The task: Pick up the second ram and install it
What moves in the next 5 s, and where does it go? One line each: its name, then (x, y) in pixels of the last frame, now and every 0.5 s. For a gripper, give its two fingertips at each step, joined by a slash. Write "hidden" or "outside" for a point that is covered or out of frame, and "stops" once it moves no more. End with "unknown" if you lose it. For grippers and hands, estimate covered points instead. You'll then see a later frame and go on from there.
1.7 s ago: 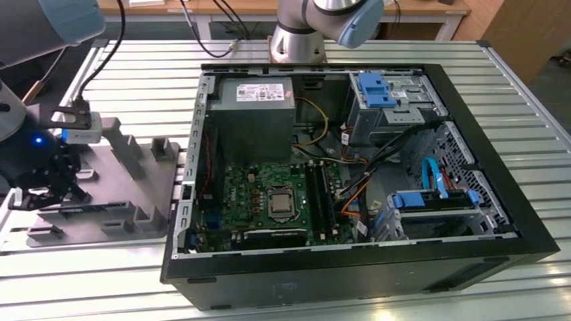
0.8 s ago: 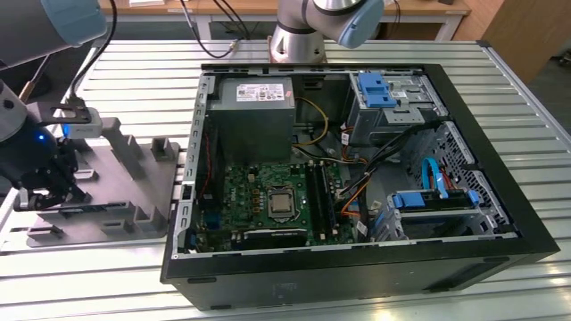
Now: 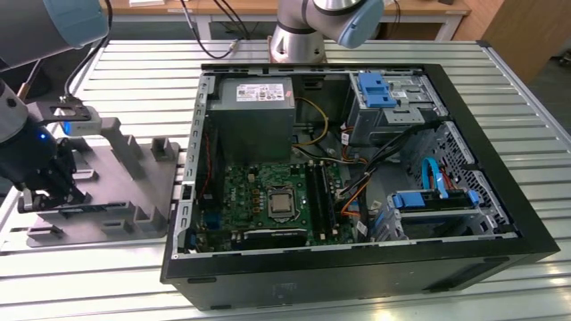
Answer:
gripper: (83, 209)/(83, 209) (84, 209)/(84, 210) (84, 210)/(84, 210) (84, 210)/(84, 210) (84, 210)/(84, 210) (86, 206)/(83, 214) (86, 209)/(83, 216) (88, 211)/(85, 218) stops

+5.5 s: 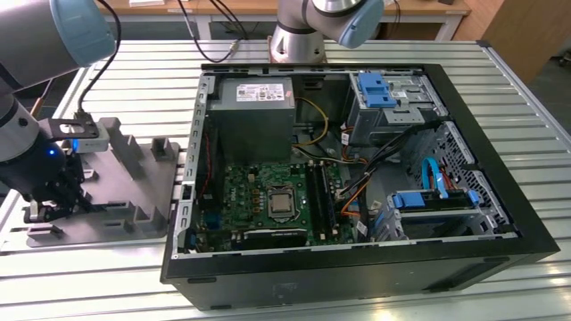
green RAM stick: (85, 210) (85, 210) (85, 210) (82, 208) (79, 206) (76, 204) (74, 203) (72, 201) (71, 199) stops
gripper: (90, 216)/(90, 218) (90, 216)/(90, 218) (90, 216)/(90, 218) (89, 215)/(88, 217) (86, 213)/(86, 215) (84, 211)/(84, 213) (83, 210)/(82, 212) (81, 208)/(80, 210) (79, 207)/(79, 209) (78, 205)/(77, 208) (76, 204)/(75, 206)

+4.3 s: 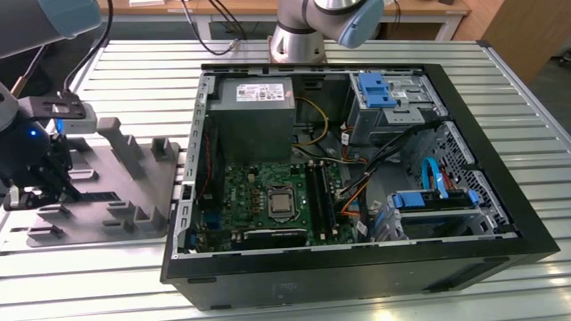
green RAM stick: (70, 198) (68, 196) (67, 195) (66, 193) (65, 192) (63, 191) (62, 190) (60, 189) (59, 187) (57, 185) (54, 183)
gripper: (78, 206)/(78, 208) (76, 204)/(76, 207) (75, 203)/(74, 205) (73, 202)/(72, 204) (72, 201)/(71, 203) (71, 200)/(70, 202) (69, 198)/(68, 200) (67, 197)/(67, 199) (66, 195)/(65, 198) (64, 194)/(63, 196) (60, 191)/(59, 193)

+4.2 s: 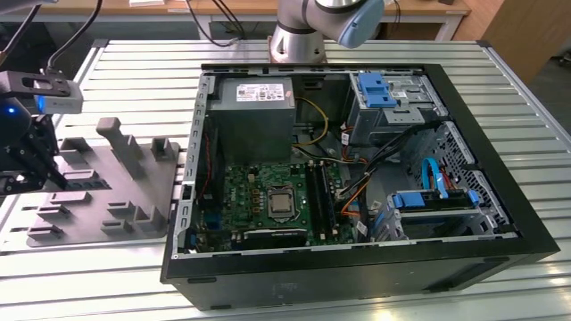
green RAM stick: (58, 186) (56, 184) (54, 182) (51, 180) (49, 177) (47, 176) (46, 174) (44, 172) (42, 170) (40, 167) (37, 165)
gripper: (65, 195)/(64, 197) (63, 193)/(62, 195) (59, 190)/(58, 192) (57, 188)/(56, 190) (55, 186)/(54, 188) (53, 184)/(52, 187) (50, 182)/(49, 185) (48, 181)/(47, 183) (46, 179)/(45, 181) (44, 177)/(43, 179) (41, 174)/(40, 177)

